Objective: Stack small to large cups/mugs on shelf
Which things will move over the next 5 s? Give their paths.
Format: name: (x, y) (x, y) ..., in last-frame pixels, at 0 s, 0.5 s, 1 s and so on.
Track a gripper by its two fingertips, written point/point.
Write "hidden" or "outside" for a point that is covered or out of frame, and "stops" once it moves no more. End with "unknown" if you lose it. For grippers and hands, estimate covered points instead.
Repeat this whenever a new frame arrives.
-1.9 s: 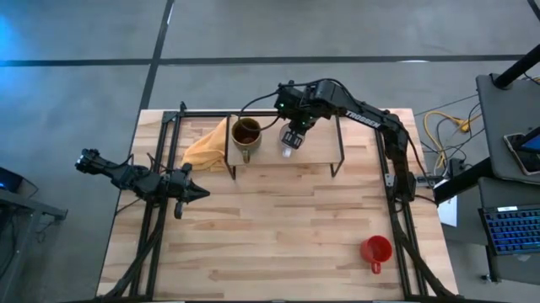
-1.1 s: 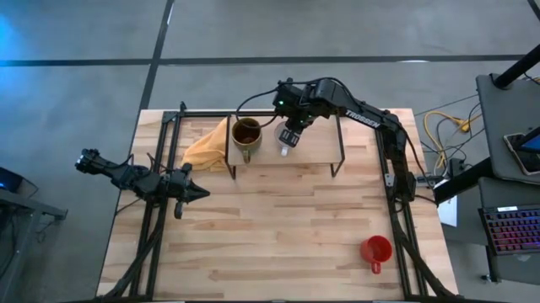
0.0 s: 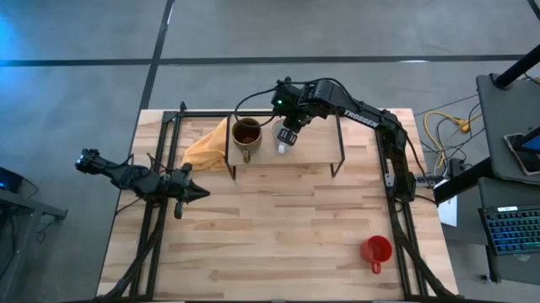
robot's right gripper: (288, 124)/(289, 121) (285, 122)/(289, 115) (284, 136)/(288, 130) (271, 145)/(271, 145) (275, 148)/(275, 148) (276, 151)/(276, 151) (275, 148)/(275, 148) (275, 148)/(275, 148) (279, 149)/(279, 149) (272, 149)/(272, 149) (297, 156)/(299, 153)

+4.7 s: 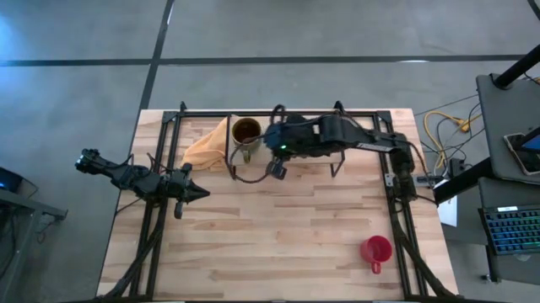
red mug: (376, 252) (376, 252) (376, 252) (376, 252) (376, 252) (376, 252) (367, 262) (362, 266) stops
robot's right gripper: (270, 145)/(271, 145) (306, 169)/(309, 164) (335, 230)/(340, 226) (382, 243)/(389, 241) (393, 240)/(401, 239) (388, 242)/(395, 240) (384, 243)/(391, 241) (383, 245)/(389, 243) (371, 254)/(378, 252) (368, 261)/(374, 258) (370, 258)/(374, 255)

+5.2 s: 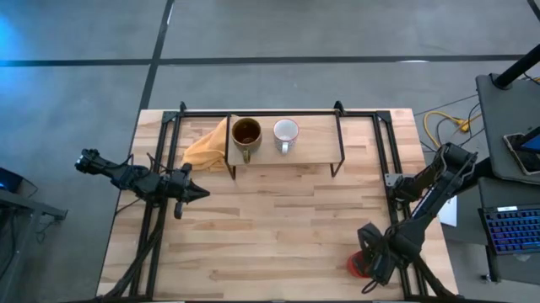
red mug: (362, 265) (359, 264) (346, 231) (332, 197) (321, 157) (327, 139) (321, 140) stops
robot's right gripper: (368, 259)/(373, 256) (369, 260)/(370, 259) (377, 246)/(377, 246) (353, 215)/(353, 215) (335, 156)/(335, 156) (339, 137)/(339, 137) (331, 136)/(331, 136) stops

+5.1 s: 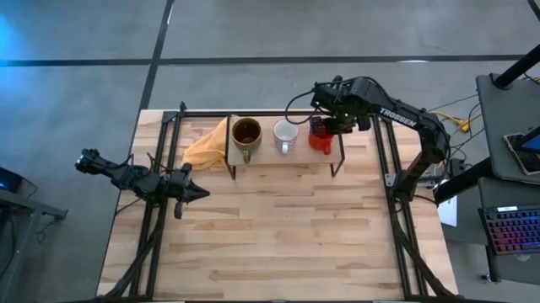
robot's right gripper: (330, 133)/(333, 133) (327, 133)/(336, 132) (331, 129)/(338, 129) (318, 137)/(320, 137) (301, 141)/(302, 141) (302, 143)/(302, 143) (307, 145)/(307, 145) (308, 145)/(308, 145) (306, 143)/(306, 143) stops

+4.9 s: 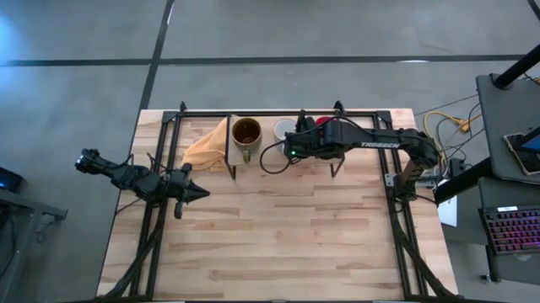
robot's right gripper: (306, 141)/(306, 140) (306, 136)/(306, 136) (310, 141)/(310, 140) (314, 145)/(314, 145) (318, 144)/(318, 144) (319, 125)/(319, 125) (335, 104)/(335, 104) (332, 104)/(333, 104) (326, 114)/(326, 114) (330, 117)/(330, 117) (326, 69)/(326, 69)

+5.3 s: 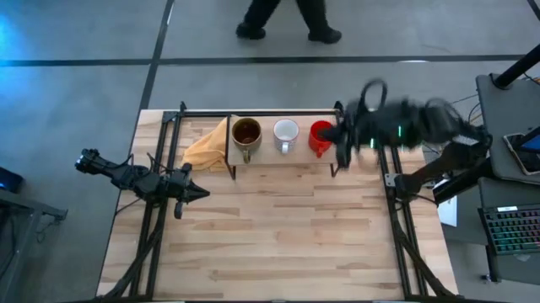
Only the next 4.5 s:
robot's right gripper: (317, 127)/(317, 127) (318, 196)/(318, 196) (333, 182)/(333, 182) (344, 177)/(344, 177) (342, 183)/(342, 183) stops

